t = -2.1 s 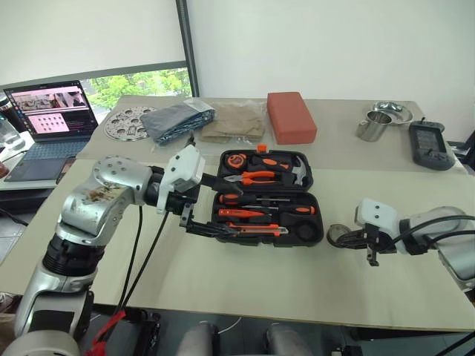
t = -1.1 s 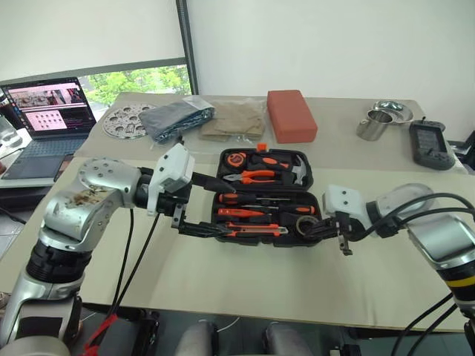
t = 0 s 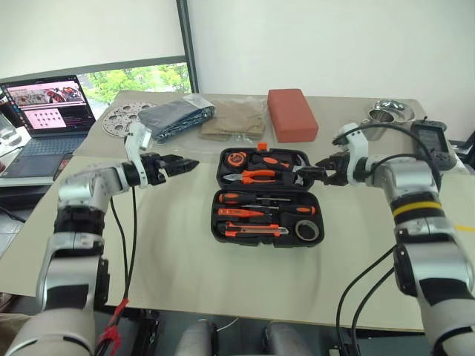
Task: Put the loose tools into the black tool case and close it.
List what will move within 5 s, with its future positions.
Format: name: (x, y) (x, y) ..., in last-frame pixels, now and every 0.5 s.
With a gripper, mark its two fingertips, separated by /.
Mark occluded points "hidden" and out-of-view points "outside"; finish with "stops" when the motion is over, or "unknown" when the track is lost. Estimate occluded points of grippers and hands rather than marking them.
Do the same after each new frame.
roll of tape: (306, 230) (302, 229) (301, 229) (294, 234) (288, 237) (288, 237) (287, 226) (283, 227) (278, 229) (260, 242) (261, 256)
black tool case with orange latch: (266, 199) (262, 197) (260, 197) (254, 200) (249, 202) (249, 200) (249, 183) (245, 183) (242, 185) (220, 218) (219, 232)
left gripper: (193, 160)/(199, 162) (203, 162)/(206, 164) (210, 162)/(213, 165) (212, 166)/(215, 168) (210, 173)/(211, 176) (208, 175)/(210, 178) (202, 162)/(204, 165) (198, 165)/(200, 167) (194, 167)/(196, 170) (172, 195)/(173, 200) (167, 207)/(168, 212)
right gripper: (298, 170)/(296, 172) (302, 176)/(300, 178) (304, 176)/(303, 179) (303, 179)/(301, 182) (300, 181)/(299, 184) (301, 181)/(299, 184) (301, 170)/(299, 172) (297, 172)/(295, 174) (296, 177)/(294, 179) (322, 204)/(318, 218) (330, 206)/(323, 223)

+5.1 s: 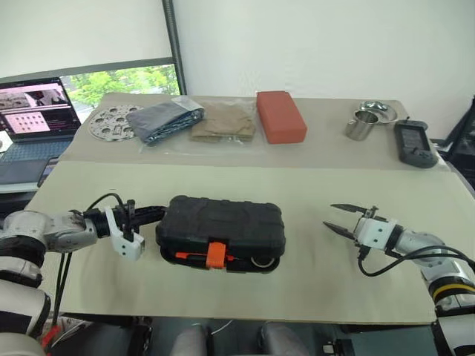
black tool case with orange latch: (220, 234) (227, 236) (223, 235) (224, 236) (240, 208) (239, 201) stops
left gripper: (168, 208)/(168, 213) (157, 194)/(157, 217) (165, 188)/(173, 204) (170, 207)/(173, 229) (188, 214)/(194, 239) (198, 181)/(208, 209) (224, 132)/(242, 162) (238, 164)/(253, 193) stops
right gripper: (330, 205)/(323, 222) (328, 207)/(320, 224) (328, 236)/(324, 252) (295, 267)/(293, 287) (275, 219)/(264, 231) (292, 195)/(279, 205) (292, 195)/(278, 204) (275, 224)/(261, 235) (268, 219)/(246, 233) (266, 219)/(249, 231) (264, 220)/(251, 228)

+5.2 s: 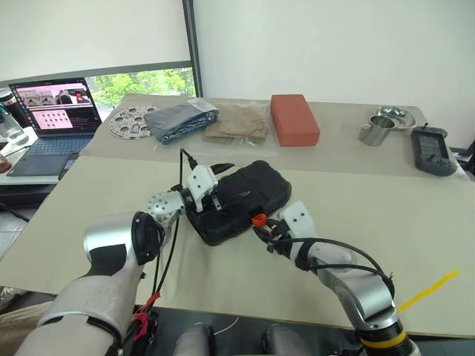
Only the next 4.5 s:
left gripper: (235, 165)/(250, 192) (236, 165)/(251, 192) (237, 165)/(252, 192) (217, 159)/(234, 184) (192, 151)/(211, 175) (163, 141)/(186, 162) (151, 137)/(178, 154) (144, 144)/(172, 156) (158, 194)/(176, 203) (153, 233)/(172, 248)
right gripper: (263, 220)/(252, 227) (266, 218)/(254, 226) (270, 218)/(256, 227) (277, 211)/(270, 216) (287, 200)/(283, 203) (299, 185)/(297, 188) (308, 182)/(306, 184) (318, 184)/(315, 186) (328, 205)/(324, 210) (338, 220)/(324, 235)

